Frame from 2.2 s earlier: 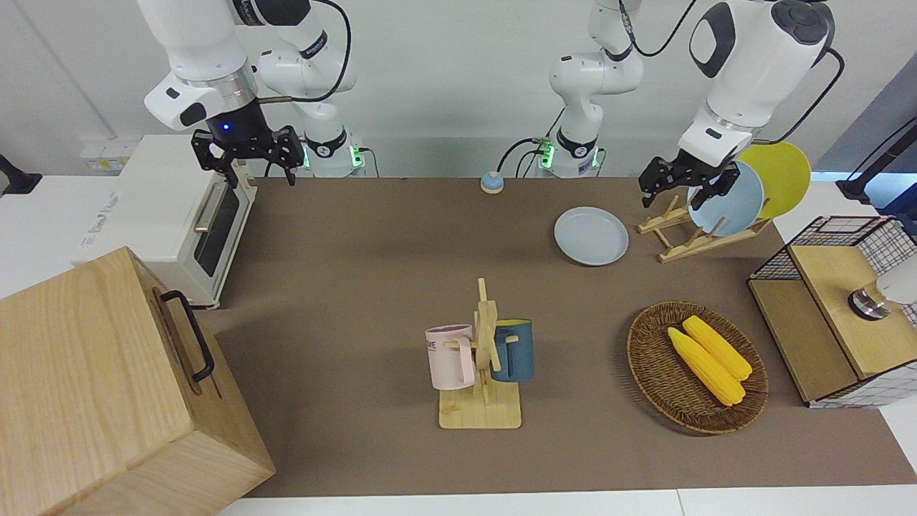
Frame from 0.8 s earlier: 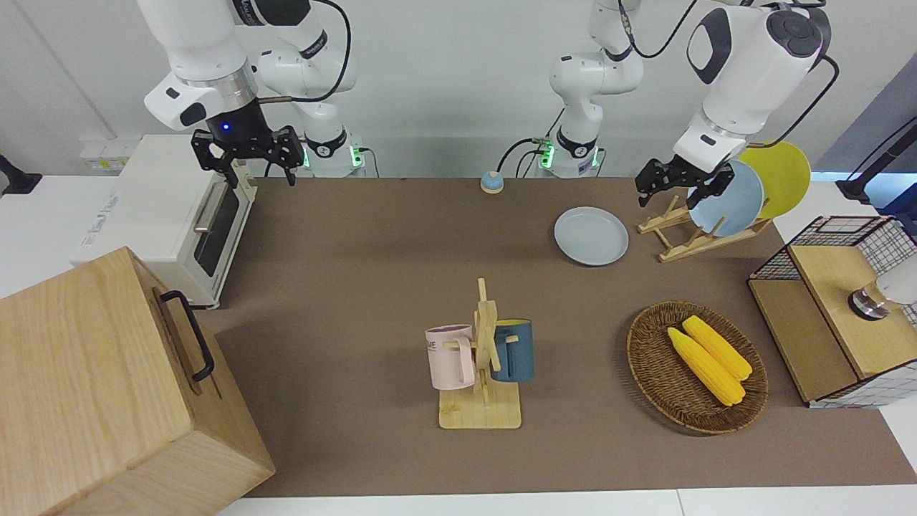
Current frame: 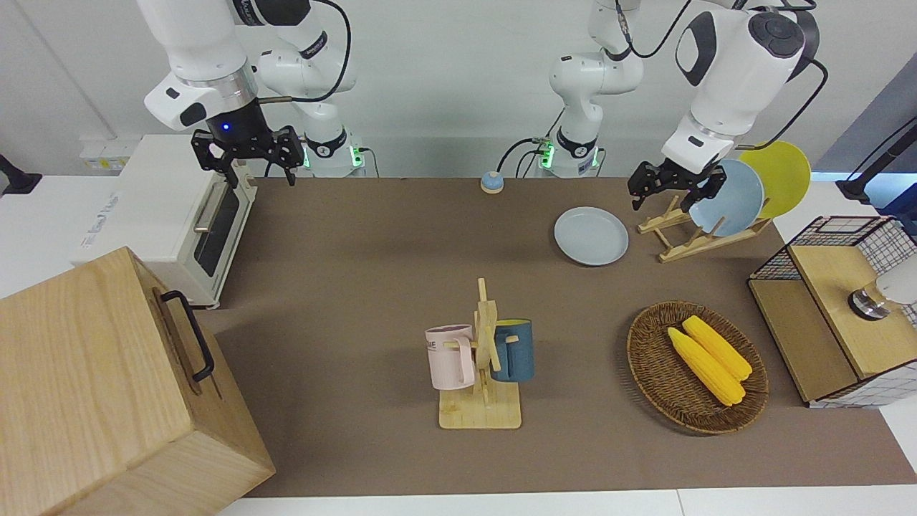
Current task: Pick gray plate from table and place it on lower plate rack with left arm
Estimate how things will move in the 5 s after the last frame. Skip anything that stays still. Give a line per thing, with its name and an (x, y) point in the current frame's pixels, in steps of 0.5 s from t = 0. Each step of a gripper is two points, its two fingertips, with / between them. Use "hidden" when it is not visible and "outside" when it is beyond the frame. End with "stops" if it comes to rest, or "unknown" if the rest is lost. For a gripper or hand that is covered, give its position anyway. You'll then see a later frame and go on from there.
robot's left gripper: (637, 207)/(682, 209) (632, 225)/(675, 225) (623, 237)/(664, 239) (623, 235)/(661, 241) (616, 233)/(653, 241) (610, 238)/(645, 246) (604, 243)/(639, 251) (603, 247)/(636, 255) (602, 247)/(635, 255) (614, 253)/(623, 255) (616, 252)/(620, 253)

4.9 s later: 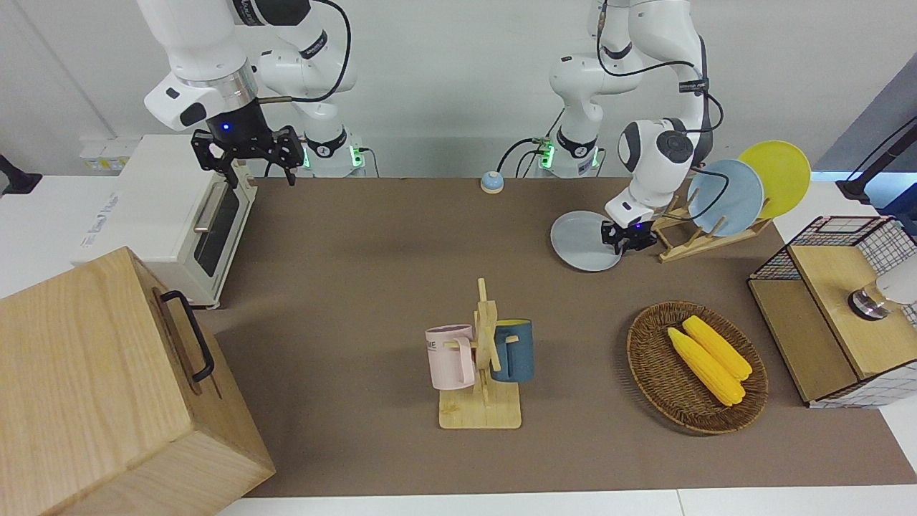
gray plate: (587, 241) (587, 239) (598, 227) (609, 213) (627, 201) (647, 191) (661, 185) (672, 183) (679, 185) (685, 190) (684, 196)
robot's left gripper: (616, 253)/(620, 253) (618, 251)/(621, 251) (629, 236)/(632, 236) (643, 214)/(645, 214) (665, 194)/(667, 194) (685, 176)/(688, 176) (689, 163)/(692, 162) (699, 152)/(702, 151) (705, 153)/(708, 151) (707, 159)/(710, 157) (700, 168)/(703, 166)

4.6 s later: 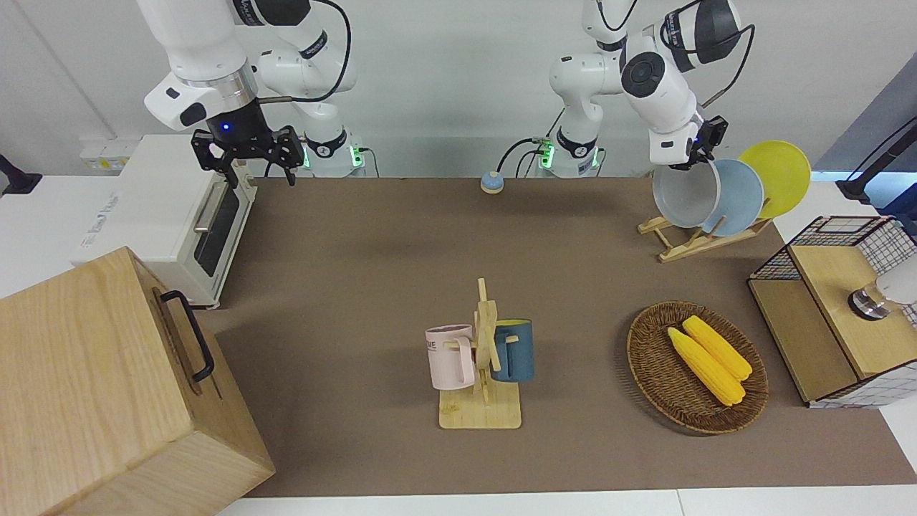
gray plate: (686, 191) (683, 198) (680, 205) (678, 213) stops
robot's left gripper: (707, 160)/(709, 159) (700, 169)/(702, 167) (699, 175)/(701, 174) (695, 187)/(698, 185) (693, 192)/(704, 184) (681, 200)/(714, 173) (675, 202)/(710, 175) (646, 208)/(685, 185) (598, 205)/(637, 192) (590, 203)/(633, 198) (590, 205)/(635, 207)

